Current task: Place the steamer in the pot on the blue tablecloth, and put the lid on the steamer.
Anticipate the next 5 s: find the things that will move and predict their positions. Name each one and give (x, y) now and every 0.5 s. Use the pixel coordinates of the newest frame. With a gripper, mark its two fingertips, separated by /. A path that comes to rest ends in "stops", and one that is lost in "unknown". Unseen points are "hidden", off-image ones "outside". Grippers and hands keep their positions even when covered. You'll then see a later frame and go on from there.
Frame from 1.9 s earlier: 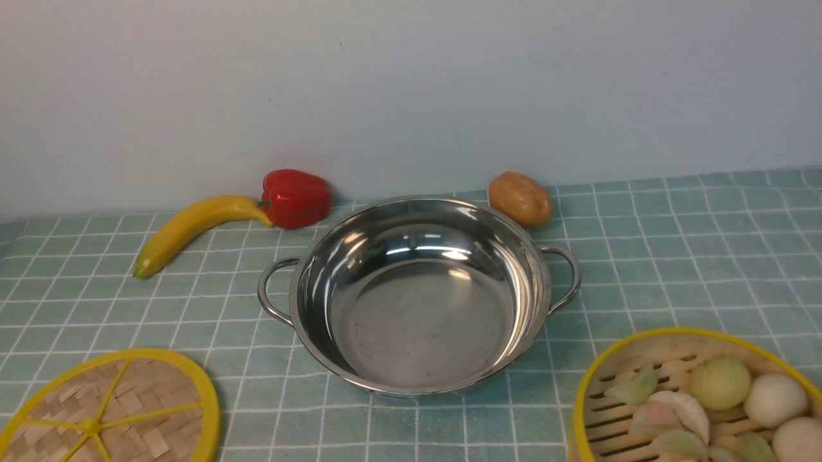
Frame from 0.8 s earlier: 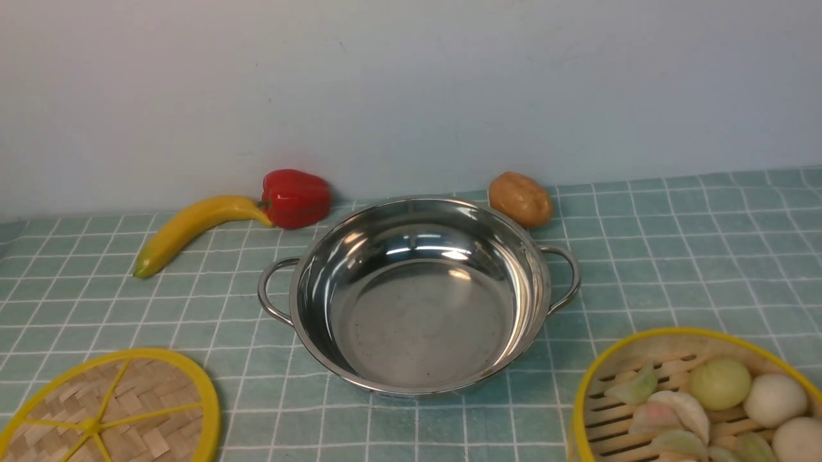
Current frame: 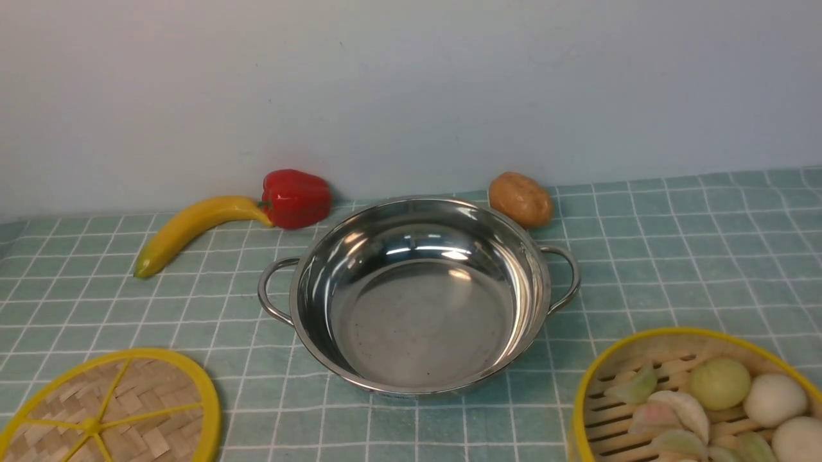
bamboo steamer with dumplings and buns: (705, 417) (705, 417) (705, 417) (705, 417) (705, 417) (705, 417) (735, 401) (710, 318) (543, 224) (421, 253) (431, 284)
robot's right gripper: outside outside (784, 389)/(807, 372) (680, 441)/(699, 420) outside outside outside (699, 439)/(705, 433) (472, 270)/(476, 263) (394, 338)/(397, 331) (396, 366)/(398, 360)

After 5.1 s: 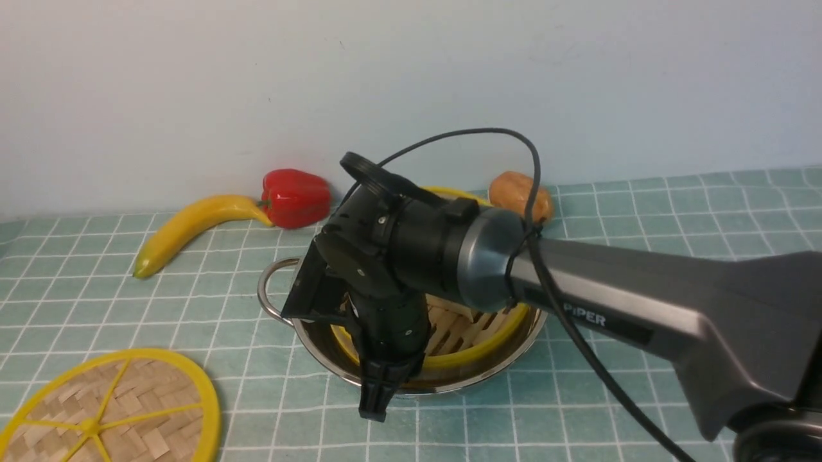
robot's left gripper: outside outside outside outside outside outside outside outside outside outside outside/(21, 442)
robot's right gripper: (396, 369)/(398, 363) (389, 371)/(399, 340) (366, 333)/(383, 296) (516, 10)/(516, 10) outside outside outside outside outside stops

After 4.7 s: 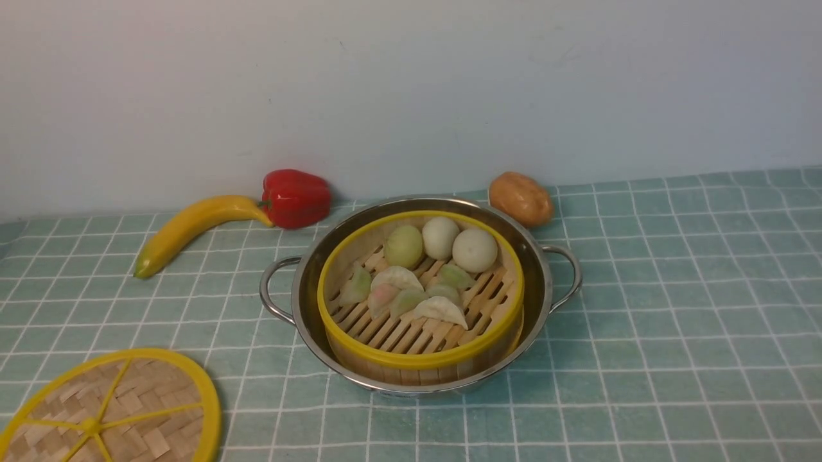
woven bamboo lid with yellow rim: (104, 427) (104, 427) (104, 427) (104, 427) (104, 427) (104, 427) (104, 427) (103, 426) (93, 340) (313, 227) (403, 243)
robot's left gripper: outside outside outside outside (4, 419)/(43, 417) (64, 409)/(96, 401) (75, 421)/(106, 412) (81, 428)/(97, 424) (62, 335)/(78, 333) (292, 169)/(304, 174) (393, 222)/(403, 229)

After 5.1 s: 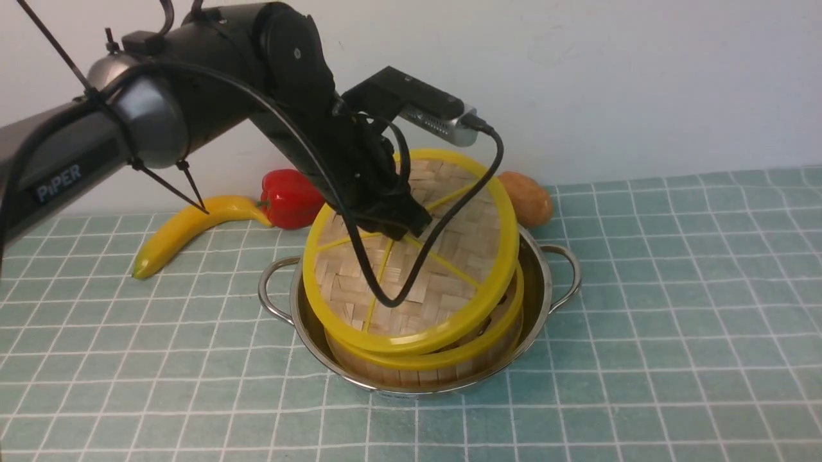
woven bamboo lid with yellow rim: (411, 252) (410, 253) (408, 254) (407, 261) (415, 259) (421, 253) (417, 230) (405, 271) (410, 275) (416, 278) (421, 282)
robot's left gripper: (392, 222)/(402, 229) (384, 222)/(394, 229) (392, 218)/(401, 226) (393, 228)/(402, 236) (400, 228)/(409, 236) (407, 222)/(416, 231) (397, 198)/(407, 205) (392, 235)/(401, 242) (417, 244)/(425, 252) (418, 242)/(427, 250) (415, 222)/(429, 233)

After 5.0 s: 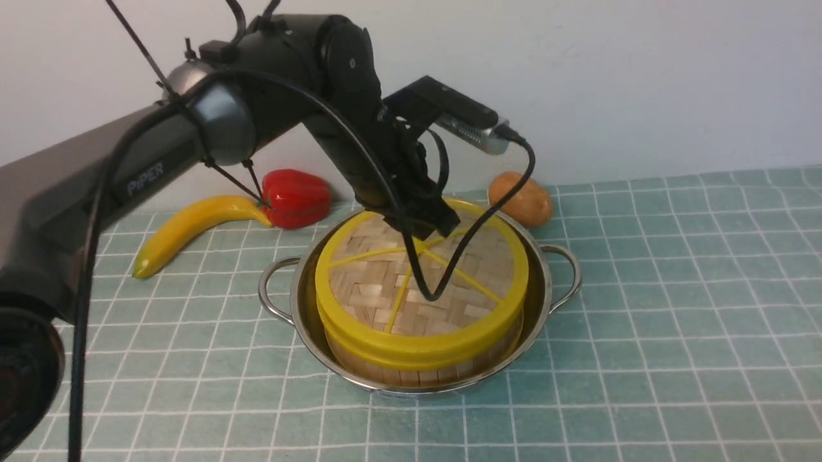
robot's left gripper: (415, 222)/(429, 233) (390, 209)/(417, 227) (414, 213)/(433, 227) (414, 236)/(432, 250) (415, 243)/(425, 251) (414, 243)/(424, 251) (406, 246)/(416, 254) (405, 246)/(415, 254) (396, 229)/(425, 251) (354, 25)/(360, 29) outside

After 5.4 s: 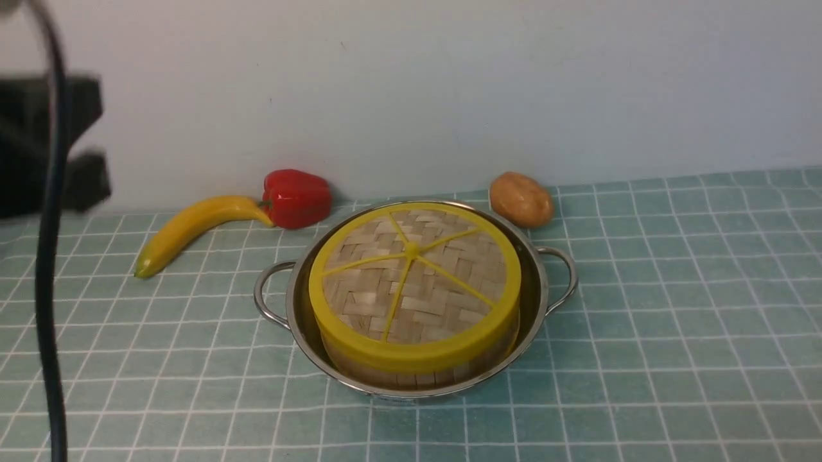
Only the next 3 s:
robot's left gripper: (82, 89)/(87, 91) outside/(5, 413) outside outside stops

